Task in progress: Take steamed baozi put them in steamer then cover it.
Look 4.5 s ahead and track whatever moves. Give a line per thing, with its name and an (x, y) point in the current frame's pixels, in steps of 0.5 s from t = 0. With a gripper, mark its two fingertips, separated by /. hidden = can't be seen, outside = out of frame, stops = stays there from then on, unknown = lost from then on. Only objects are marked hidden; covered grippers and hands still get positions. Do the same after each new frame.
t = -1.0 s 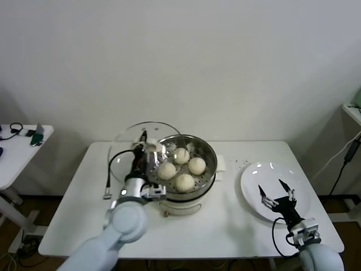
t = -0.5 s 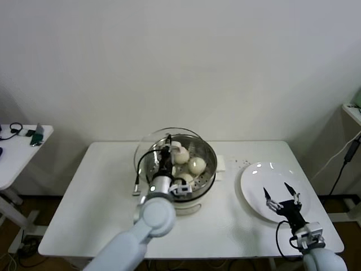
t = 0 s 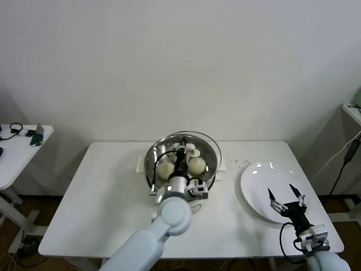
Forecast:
robot's left gripper: (181, 139)/(181, 141) (181, 139)/(182, 141) (181, 141)/(181, 142) (179, 142)/(179, 144) (178, 143)/(179, 145) (175, 139)/(177, 150) (167, 136)/(172, 153) (155, 147)/(164, 166) (117, 153)/(135, 168) (93, 170)/(117, 178)

